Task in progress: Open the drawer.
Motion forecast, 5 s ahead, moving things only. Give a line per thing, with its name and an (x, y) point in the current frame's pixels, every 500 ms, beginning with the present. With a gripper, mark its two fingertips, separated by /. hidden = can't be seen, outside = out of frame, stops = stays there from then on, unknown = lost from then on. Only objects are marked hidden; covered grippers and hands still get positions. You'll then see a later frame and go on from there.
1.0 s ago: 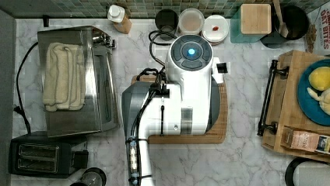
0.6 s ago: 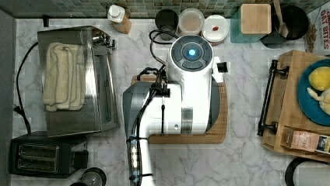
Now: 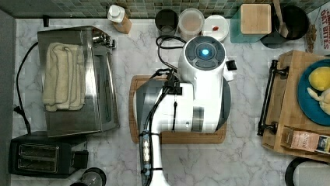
gripper: (201, 98)/(179, 85) (225, 96)/(201, 87) (251, 91)/(226, 84) (273, 94)/(247, 88) (274, 95)/(249, 91) (277, 92)/(252, 89) (277, 94)/(252, 90) (279, 95)/(255, 90) (277, 98)/(254, 92) (272, 101)/(251, 94) (271, 103)/(250, 95)

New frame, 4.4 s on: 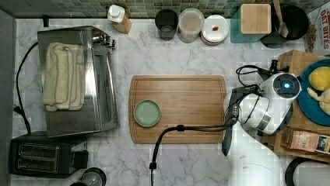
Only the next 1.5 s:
wooden drawer with black handle: (279, 99) (278, 99) (276, 98) (271, 97)
gripper: (273, 102)/(252, 94) (271, 103)/(250, 95) (270, 103)/(250, 95) (260, 101)/(241, 92)

